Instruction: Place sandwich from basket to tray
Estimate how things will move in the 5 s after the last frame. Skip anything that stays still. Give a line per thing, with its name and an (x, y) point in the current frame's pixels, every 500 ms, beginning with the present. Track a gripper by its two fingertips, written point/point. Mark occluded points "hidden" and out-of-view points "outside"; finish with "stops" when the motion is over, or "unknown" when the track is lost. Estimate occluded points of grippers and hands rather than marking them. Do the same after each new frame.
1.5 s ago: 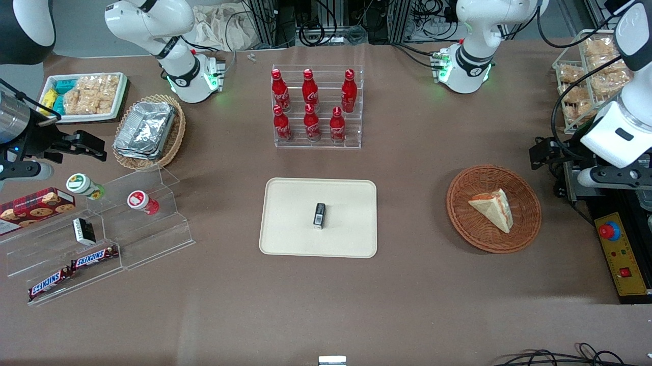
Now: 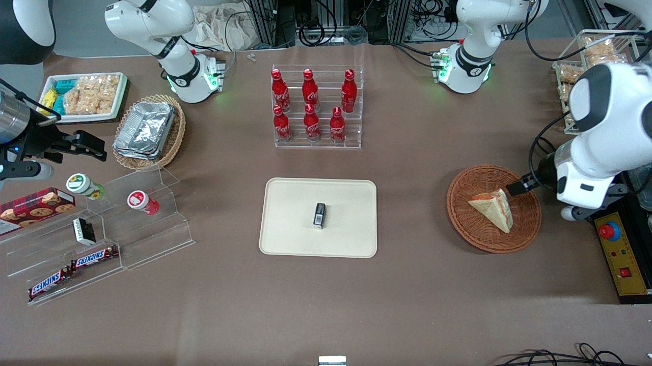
triangular sandwich: (494, 208) (494, 208) (494, 208) (503, 207) (505, 204) (463, 198) (397, 207) (369, 212) (359, 215) stops
gripper: (513, 195)/(541, 179) (493, 208)/(514, 190) (491, 212)/(509, 193) (489, 212)/(499, 203) (504, 202)/(512, 194) (455, 187)/(462, 184) (390, 192)/(397, 192) (360, 205)/(365, 205) (355, 210)/(369, 212) (366, 210)/(397, 208) (426, 197)/(462, 194)

